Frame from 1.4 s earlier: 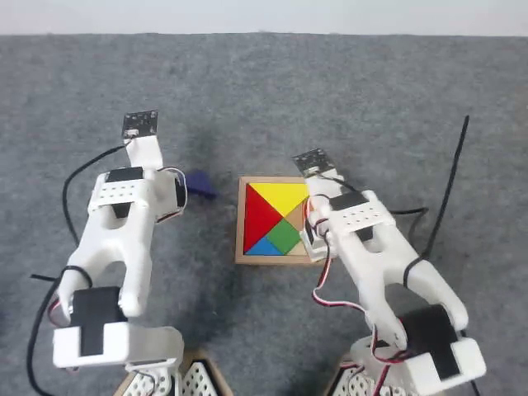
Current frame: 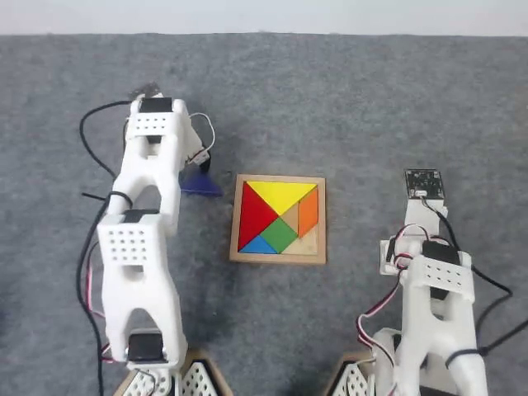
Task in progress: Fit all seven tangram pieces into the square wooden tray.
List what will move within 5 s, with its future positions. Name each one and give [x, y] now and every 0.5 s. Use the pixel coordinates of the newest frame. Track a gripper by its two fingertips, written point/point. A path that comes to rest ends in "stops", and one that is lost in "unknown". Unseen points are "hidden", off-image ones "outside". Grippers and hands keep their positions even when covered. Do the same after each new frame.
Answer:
purple triangle piece: [199, 185] [199, 185] [199, 185] [199, 185] [199, 185] [197, 189] [189, 194] [175, 193] [161, 191] [157, 189] [169, 184]
left gripper: [178, 183]/[205, 170] [177, 184]/[205, 171] [176, 185]/[205, 171] [184, 186]/[213, 175] [186, 187]/[215, 175] [179, 190]/[206, 181] [176, 197]/[204, 193] [163, 195]/[193, 192] [150, 193]/[183, 192] [146, 191]/[179, 192] [157, 187]/[184, 195]

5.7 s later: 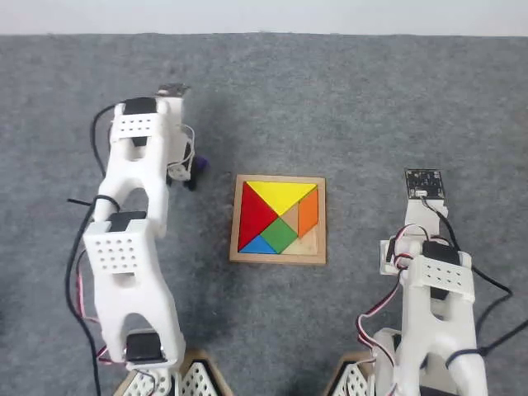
purple triangle piece: [189, 167] [189, 167] [188, 168] [187, 168] [186, 168] [189, 175] [248, 220] [286, 234] [295, 240] [302, 252] [302, 251]
left gripper: [164, 183]/[191, 189] [178, 163]/[220, 164] [177, 164]/[215, 167] [175, 165]/[209, 171] [174, 166]/[203, 174] [179, 172]/[207, 183] [243, 213]/[267, 230] [281, 224]/[304, 243] [290, 231]/[314, 251] [299, 243]/[323, 265] [298, 241]/[322, 263]

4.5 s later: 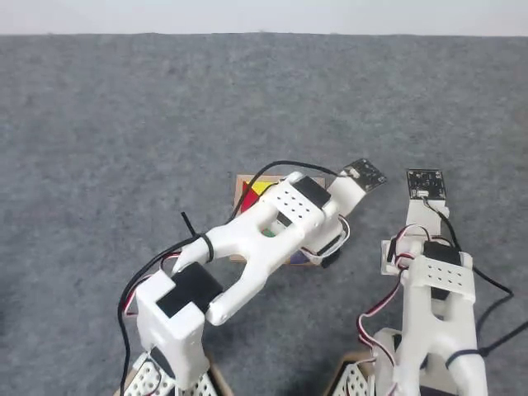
purple triangle piece: [302, 252] [302, 251] [301, 249] [302, 246] [304, 242] stops
left gripper: [299, 243]/[323, 265] [298, 241]/[322, 263] [297, 239]/[321, 262] [291, 239]/[315, 261] [283, 240]/[305, 259] [288, 233]/[310, 250] [271, 213]/[293, 227] [211, 180]/[238, 189] [171, 205]/[193, 212] [164, 233]/[183, 239] [165, 240]/[183, 245]
right gripper: [404, 241]/[422, 243] [404, 241]/[422, 243] [404, 241]/[422, 243] [404, 241]/[422, 243] [404, 241]/[422, 243] [404, 241]/[422, 243] [405, 239]/[422, 240] [398, 248]/[416, 248] [386, 251]/[406, 249] [384, 251]/[404, 249] [402, 258]/[419, 258]

